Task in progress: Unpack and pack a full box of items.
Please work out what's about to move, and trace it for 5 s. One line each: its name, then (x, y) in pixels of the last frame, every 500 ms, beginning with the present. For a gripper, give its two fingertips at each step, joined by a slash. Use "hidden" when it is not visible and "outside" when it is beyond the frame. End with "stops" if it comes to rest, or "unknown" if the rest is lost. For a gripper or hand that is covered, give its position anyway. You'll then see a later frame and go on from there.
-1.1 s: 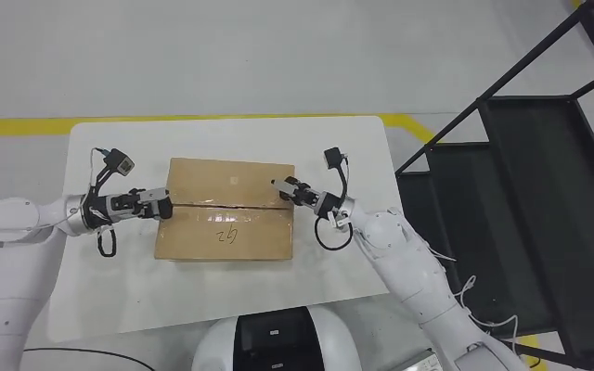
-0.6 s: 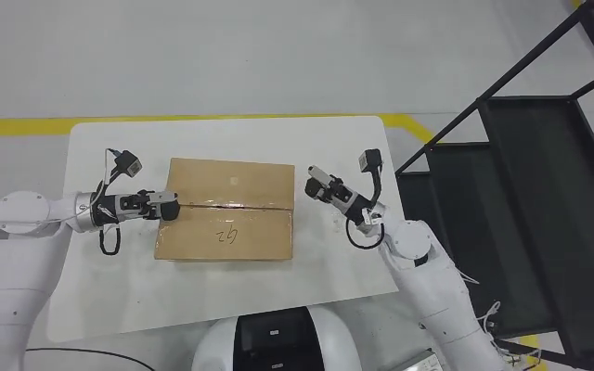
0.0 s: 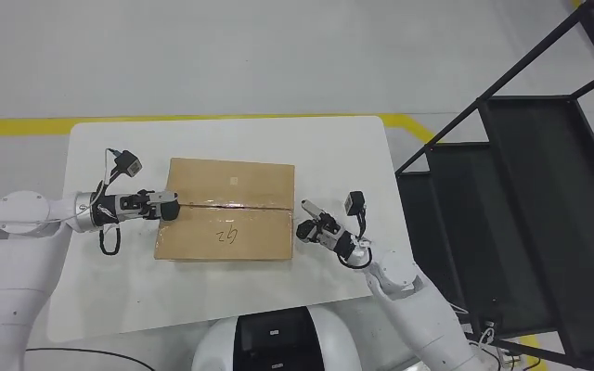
taped cardboard box: (228, 210) (228, 210) (228, 210) (228, 210) (226, 211) (222, 214) (222, 215) (225, 216) (234, 218) (240, 220) (247, 221)
robot's left gripper: (177, 209)/(174, 195) (177, 209)/(174, 195) (177, 209)/(174, 195) (177, 209)/(174, 195) (177, 209)/(174, 195) (179, 211)/(178, 199) (156, 194)/(143, 180) (170, 212)/(173, 194) (176, 211)/(178, 195) (183, 216)/(185, 202) (190, 220)/(193, 208)
robot's right gripper: (304, 202)/(299, 228) (320, 188)/(311, 217) (330, 183)/(318, 205) (323, 183)/(323, 183) (295, 181)/(295, 181) (265, 191)/(265, 191) (266, 193)/(266, 193) (272, 194)/(272, 194) (266, 201)/(273, 207) (257, 207)/(267, 213) (241, 210)/(255, 215)

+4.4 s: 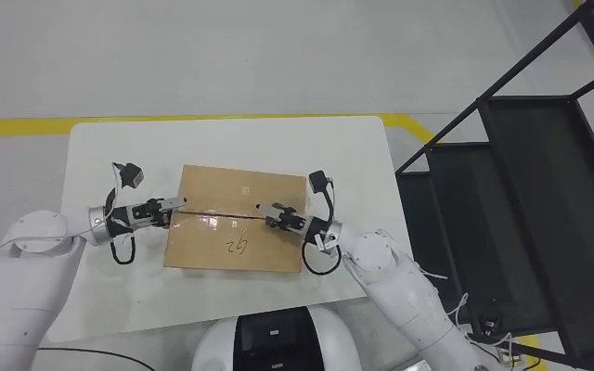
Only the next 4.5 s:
taped cardboard box: (239, 220) (246, 221) (253, 222) stops
robot's left gripper: (182, 214)/(184, 200) (188, 219)/(191, 207) (197, 217)/(197, 204) (139, 197)/(121, 179) (120, 202)/(96, 187) (116, 206)/(90, 191) (117, 208)/(90, 193) (133, 203)/(109, 189) (136, 191)/(107, 177) (139, 190)/(109, 176)
robot's right gripper: (259, 207)/(268, 213) (243, 209)/(256, 215) (239, 209)/(254, 215) (234, 213)/(249, 218) (204, 217)/(224, 221) (184, 219)/(208, 220) (175, 215)/(198, 213) (236, 192)/(245, 194) (378, 154)/(349, 172) (392, 154)/(359, 172)

